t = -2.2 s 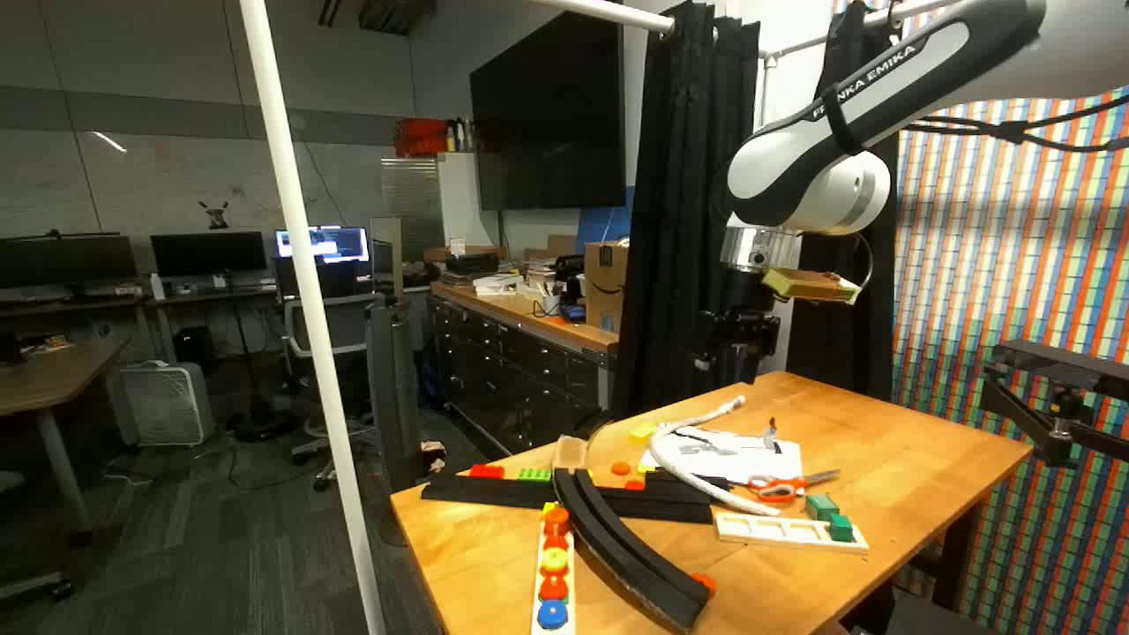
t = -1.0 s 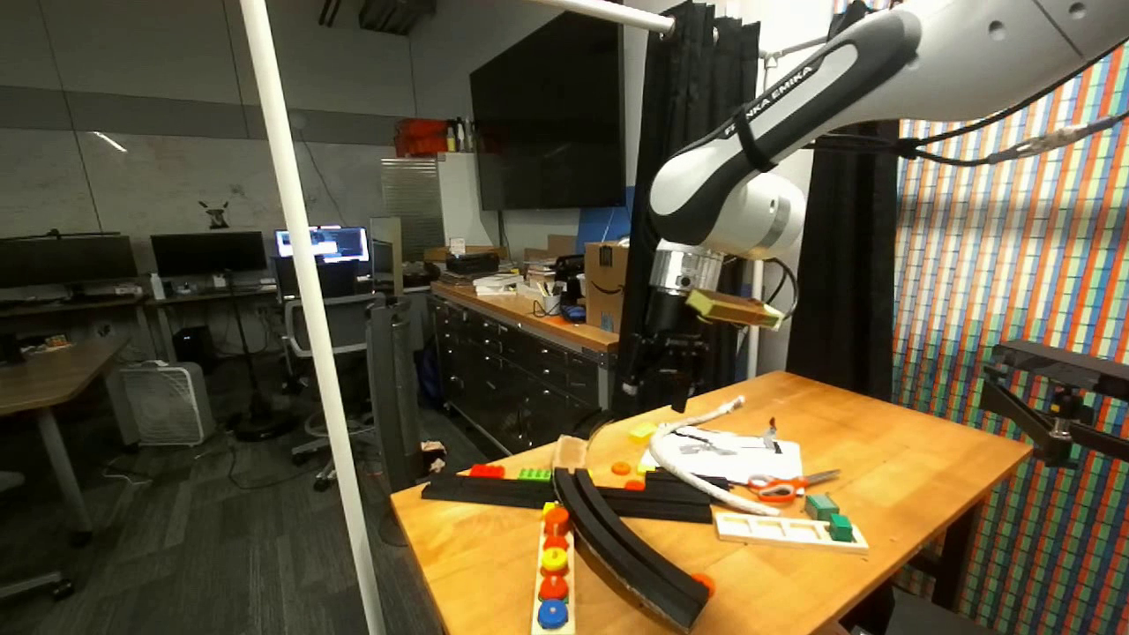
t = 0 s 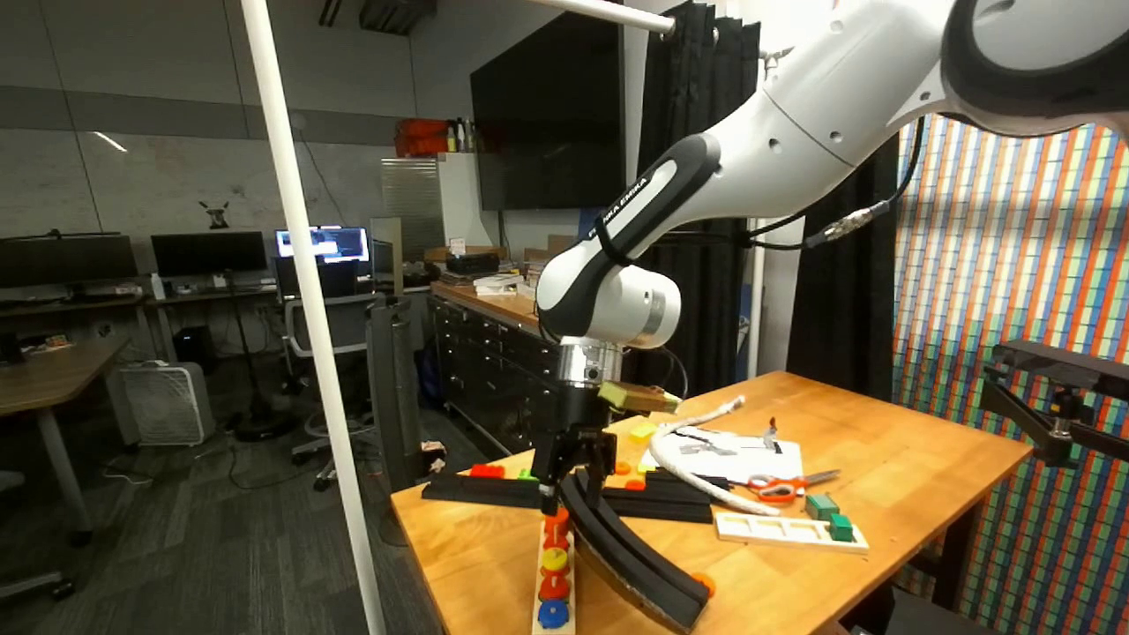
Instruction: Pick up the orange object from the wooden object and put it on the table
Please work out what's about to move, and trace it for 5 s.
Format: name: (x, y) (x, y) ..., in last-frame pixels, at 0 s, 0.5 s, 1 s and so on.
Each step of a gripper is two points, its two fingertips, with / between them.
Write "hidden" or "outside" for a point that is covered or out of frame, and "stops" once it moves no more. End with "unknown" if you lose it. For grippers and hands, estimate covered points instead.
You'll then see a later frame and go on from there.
gripper: (593, 506)/(553, 514) (590, 547)/(556, 553) (600, 562)/(563, 569) (612, 553)/(567, 571) (623, 548)/(574, 567) (609, 526)/(563, 547) (564, 493)/(519, 511) (564, 500)/(516, 512) (571, 507)/(519, 513) (577, 507)/(524, 510) (581, 511)/(529, 515)

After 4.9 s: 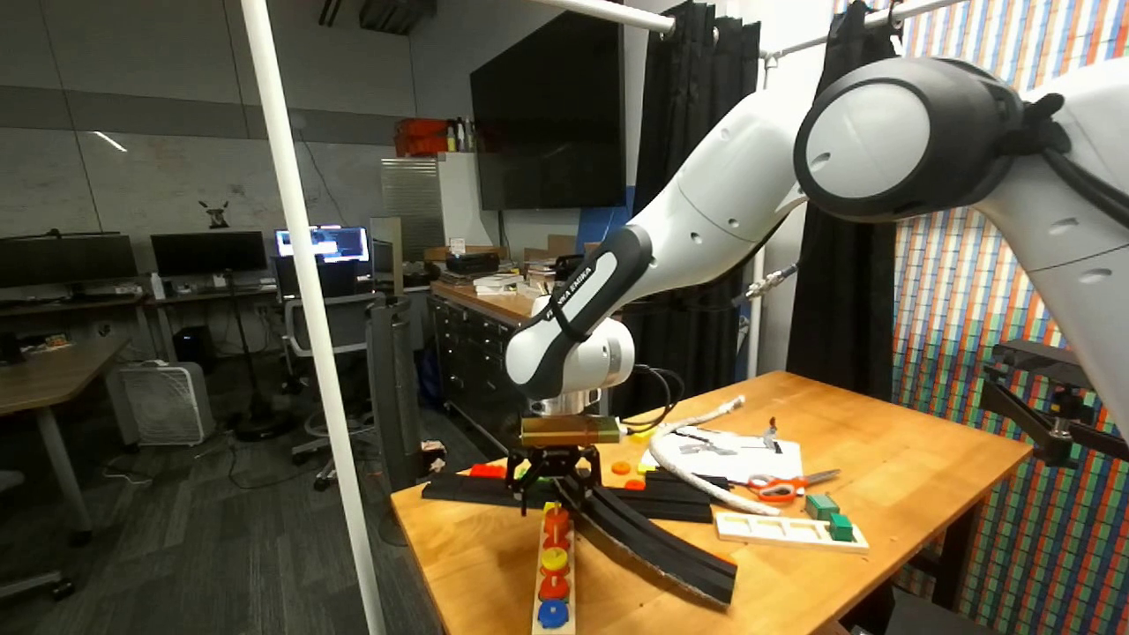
orange ring: (558, 517) (558, 517) (558, 517) (558, 517) (556, 517) (554, 518) (553, 516) (554, 508) (556, 500) (568, 519) (582, 542)
gripper: (581, 509)/(528, 513) (583, 516)/(530, 520) (583, 517)/(531, 521) (583, 515)/(530, 520) (580, 510)/(528, 516) (573, 514)/(534, 518) (565, 518)/(542, 520) (566, 508)/(543, 512) (567, 498)/(543, 503) (570, 499)/(546, 503) (595, 542)/(568, 546)

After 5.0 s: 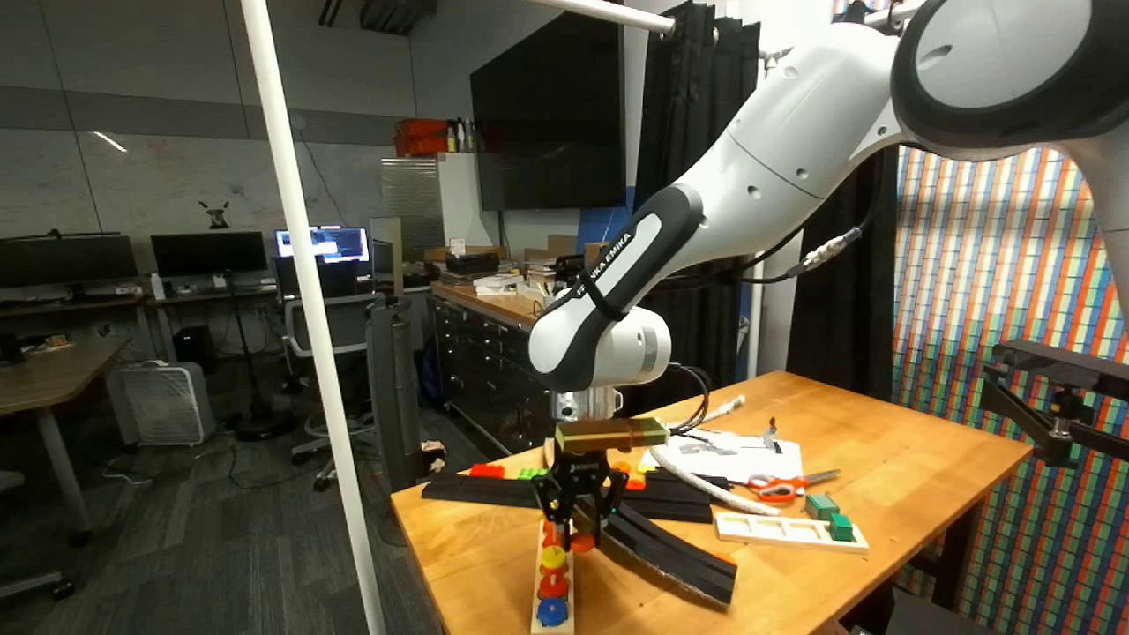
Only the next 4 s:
orange ring: (582, 542) (603, 576) (605, 594) stops
gripper: (595, 542)/(568, 546) (618, 577)/(591, 583) (619, 594)/(592, 599) (625, 586)/(583, 593) (637, 545)/(580, 556) (649, 484)/(589, 492) (711, 420)/(648, 418) (757, 390)/(697, 393) (792, 362)/(743, 382)

